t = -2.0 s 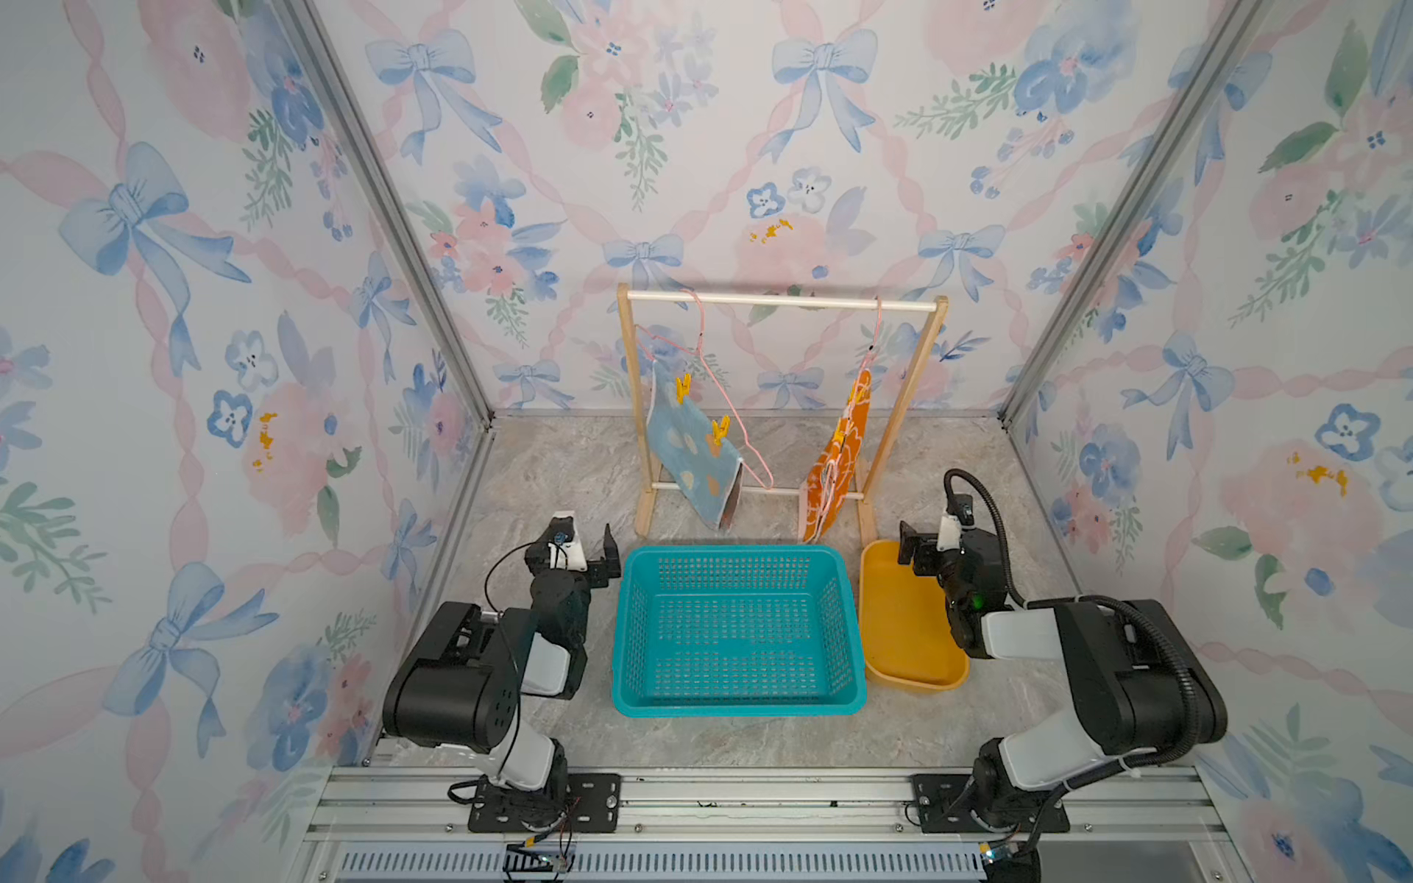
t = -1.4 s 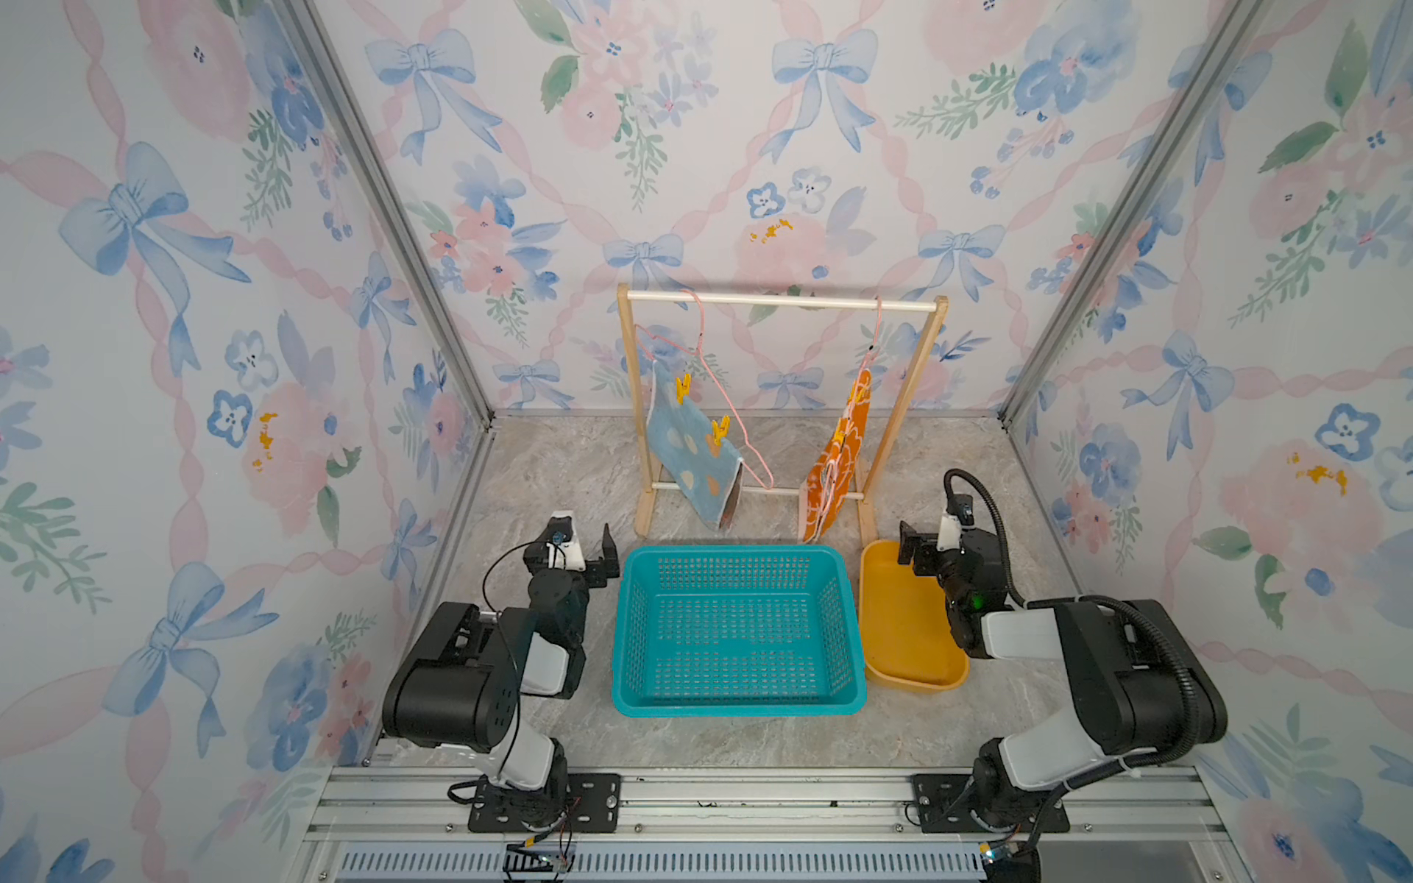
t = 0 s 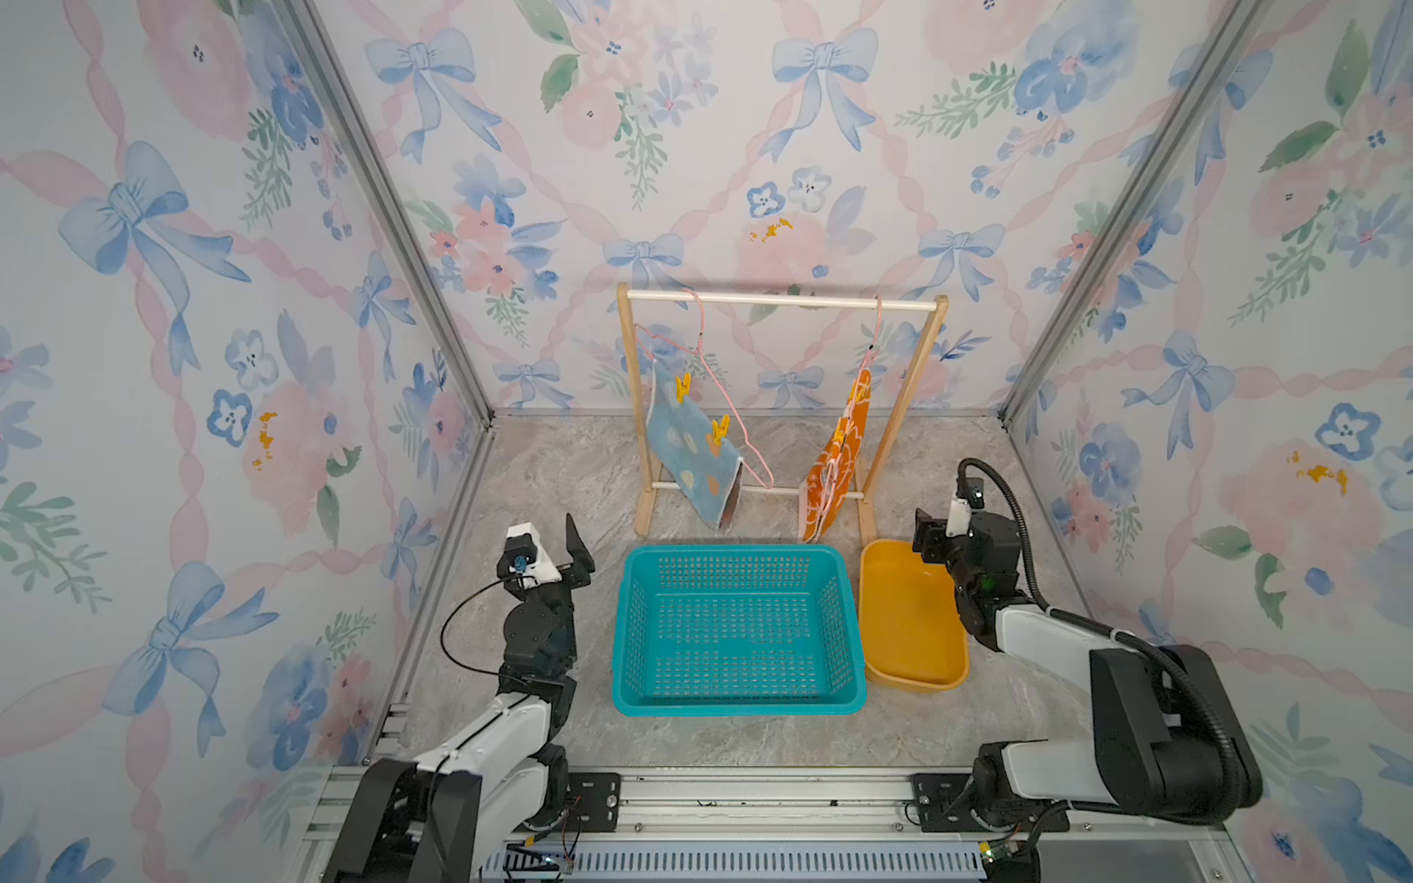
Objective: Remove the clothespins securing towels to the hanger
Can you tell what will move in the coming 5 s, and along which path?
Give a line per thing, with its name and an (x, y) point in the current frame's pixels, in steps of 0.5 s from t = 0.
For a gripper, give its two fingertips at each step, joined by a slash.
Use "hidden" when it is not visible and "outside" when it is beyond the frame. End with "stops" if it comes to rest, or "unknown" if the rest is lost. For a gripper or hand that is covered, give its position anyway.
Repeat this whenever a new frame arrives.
pink wire hanger: (706, 397) (706, 397) (706, 397) (708, 397) (708, 396) (708, 393) (707, 390) (706, 389) (706, 387) (696, 384) (680, 384)
yellow clothespin: (720, 433) (720, 433) (720, 433) (720, 434) hidden hidden hidden hidden hidden (727, 378) (711, 379)
yellow clothespin: (684, 386) (684, 386) (684, 386) hidden hidden hidden hidden hidden hidden hidden (651, 435)
robot's left gripper: (522, 528)/(570, 518) (583, 463)/(628, 462) (661, 413)/(706, 421) (693, 358)/(735, 366) (698, 343)/(730, 347) (697, 338)/(717, 341) (708, 340)/(713, 341) (714, 342)/(718, 342) (721, 344)/(724, 344) (709, 332)/(712, 333) (687, 329)/(691, 330)
robot's right gripper: (917, 512)/(961, 514) (898, 517)/(942, 515) (896, 530)/(938, 530) (894, 529)/(927, 529) (892, 525)/(923, 525) (893, 529)/(923, 528) (895, 532)/(926, 532) (898, 533)/(929, 532) (898, 540)/(929, 539) (891, 535)/(923, 531) (873, 535)/(905, 525)

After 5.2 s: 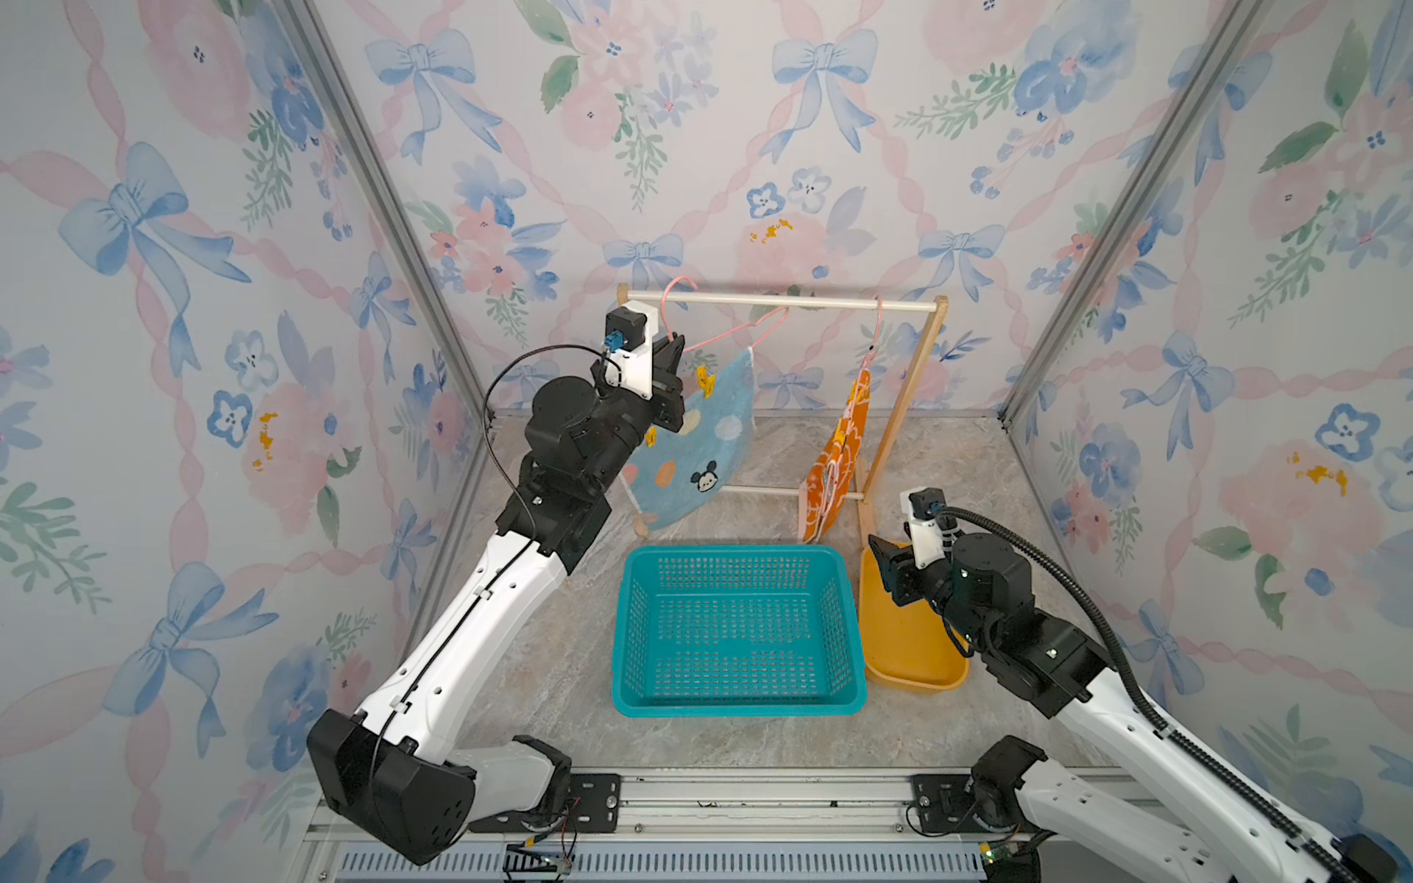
pink wire hanger: (673, 384) (673, 411) (673, 438) (676, 465) (685, 492) (689, 499) (687, 500) (686, 501) (690, 504) stops
blue patterned towel: (689, 446) (690, 474) (690, 503) (692, 532) (693, 560) (691, 575) (689, 578) (688, 578) (692, 583) stops
yellow clothespin: (704, 380) (707, 414) (709, 449) (712, 484) (718, 516) (720, 523) hidden (721, 530) (724, 534) stops
yellow clothespin: (651, 435) (645, 464) (639, 493) (636, 521) (645, 543) (647, 550) stops
robot's left gripper: (677, 339)/(680, 340) (666, 369)/(669, 370) (653, 387)/(655, 388) (671, 431)/(673, 433) (686, 458)/(688, 460) (690, 464)/(692, 466) (688, 465)/(689, 466) (687, 465)/(689, 467) (692, 472)/(694, 474) stops
robot's right gripper: (871, 538)/(903, 527) (841, 561)/(871, 539) (795, 571)/(821, 539) (741, 580)/(761, 543) (681, 583)/(697, 546) (652, 583)/(666, 546) (667, 562)/(683, 528) (727, 540)/(743, 511) (727, 551)/(740, 523) (721, 555)/(732, 526) (718, 557)/(727, 530)

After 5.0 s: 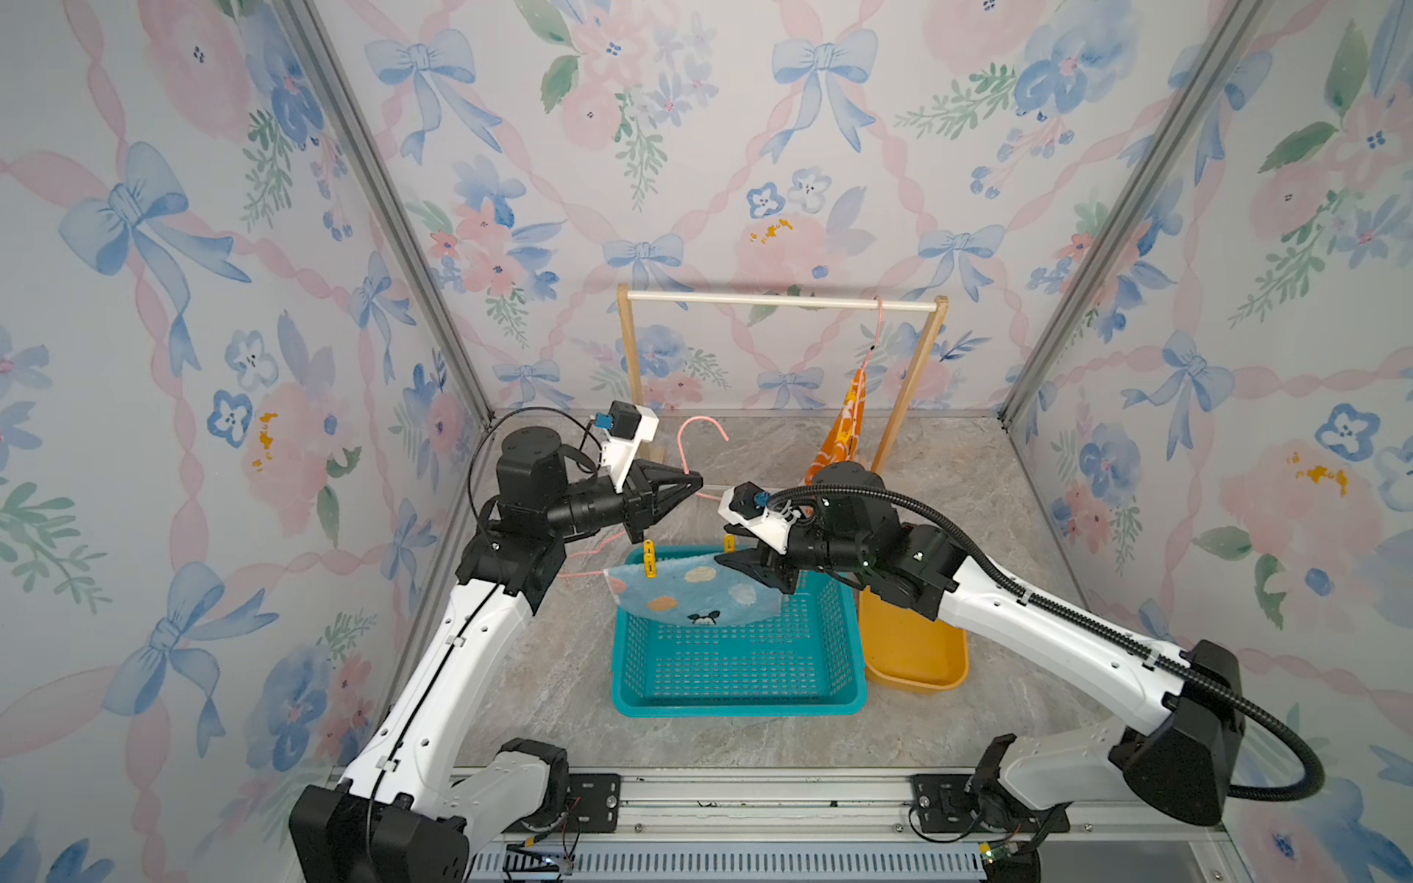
yellow clothespin: (729, 543) (729, 545) (729, 547) (729, 550) (729, 554) (730, 552) (734, 549) (763, 554) (831, 591) (884, 590) hidden
robot's right gripper: (718, 557)/(727, 530) (717, 552)/(724, 529) (718, 555)/(723, 535) (718, 552)/(722, 538) (715, 545)/(717, 539) (714, 539)/(715, 536) (717, 534)/(717, 531) (747, 541)/(747, 539) (826, 574)/(827, 572) (904, 564)/(906, 563) (902, 576)/(904, 576)

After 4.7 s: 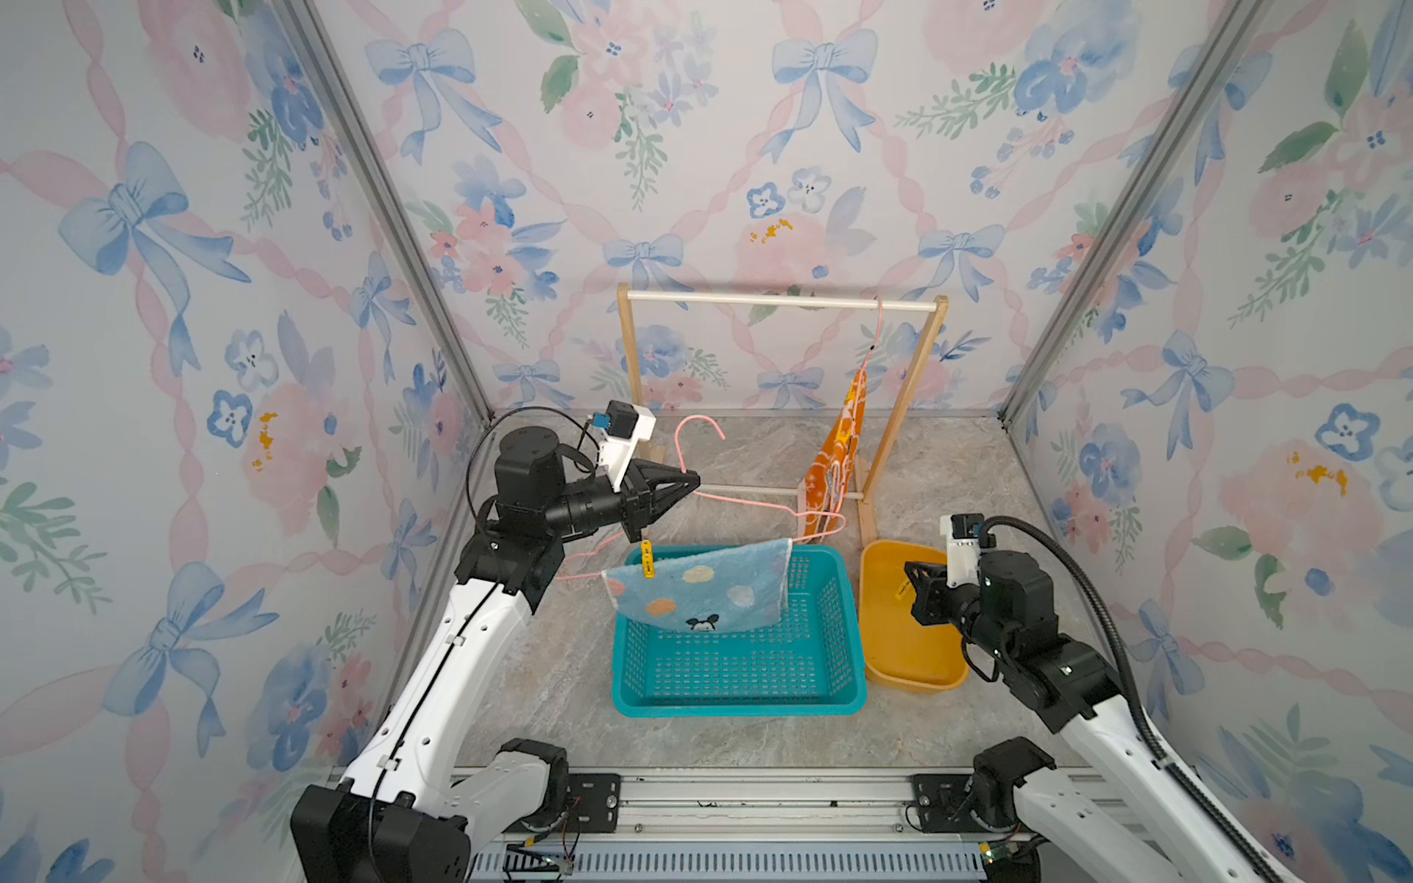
robot's right gripper: (910, 566)/(912, 566) (890, 578)/(892, 578) (867, 553)/(878, 555) (860, 555)/(881, 558) (877, 534)/(902, 534) (838, 564)/(860, 543) (730, 593)/(744, 560) (666, 583)/(679, 544) (647, 574)/(659, 538) (633, 562)/(644, 529) (631, 561)/(640, 533)

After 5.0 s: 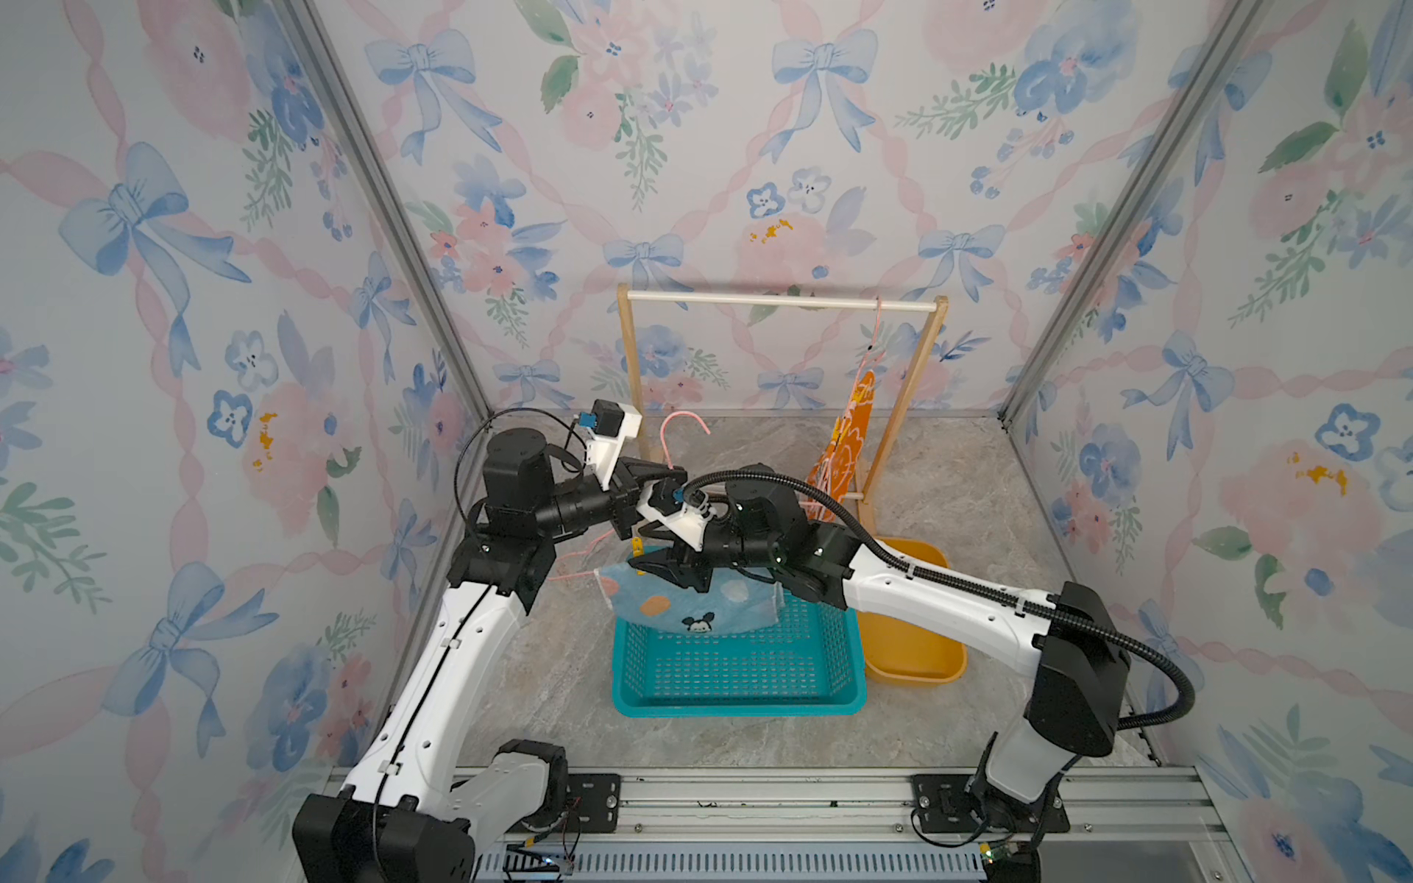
blue patterned towel: (693, 589) (693, 592) (695, 595) (695, 596) (695, 596) (695, 596) (694, 595) (693, 593) (693, 592) (700, 587) (737, 578)
yellow clothespin: (638, 552) (640, 556) (642, 563) (642, 565) (641, 565) (640, 565) (639, 563) (639, 560) (640, 559) (647, 556) (693, 552)
robot's right gripper: (631, 561)/(640, 533) (639, 563)/(647, 536) (642, 564)/(650, 538) (642, 575)/(648, 549) (638, 575)/(644, 550) (634, 569)/(640, 548) (637, 564)/(641, 553) (668, 568)/(677, 546) (682, 565)/(690, 546) (696, 552)/(698, 547) (740, 541)/(747, 528)

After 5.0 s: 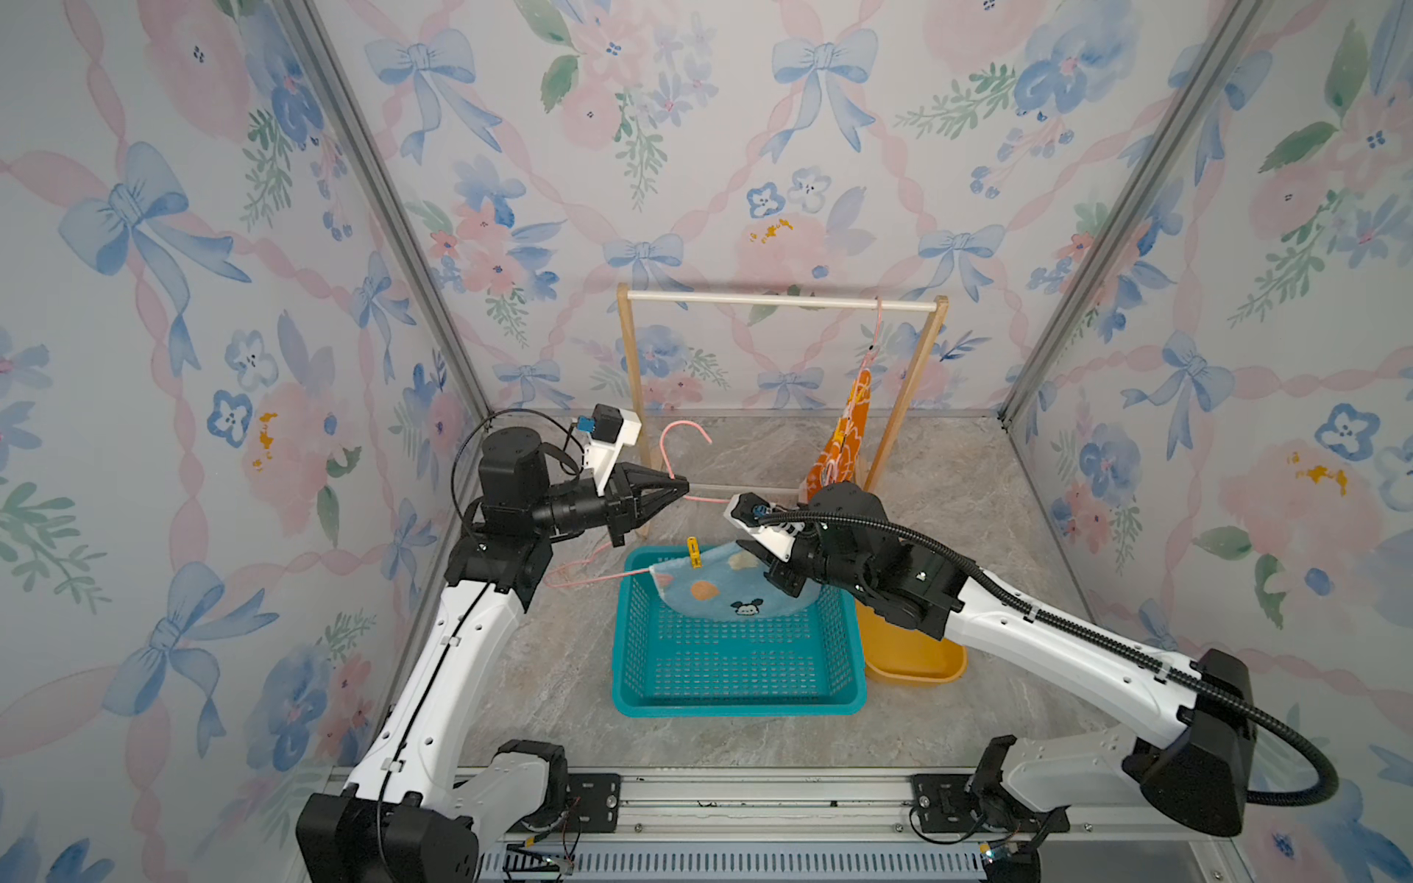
yellow clothespin: (693, 552) (691, 555) (689, 558) (687, 558) (687, 560) (687, 562) (687, 563) (688, 561) (696, 554) (749, 564) (818, 580)
robot's right gripper: (740, 541)/(747, 528) (717, 572)/(727, 542) (686, 569)/(696, 536) (677, 570)/(685, 538) (673, 568)/(679, 542) (674, 563)/(678, 548) (674, 558)/(676, 550) (674, 555)/(675, 550) (681, 541)/(682, 537) (724, 551)/(725, 547) (815, 568)/(818, 565)

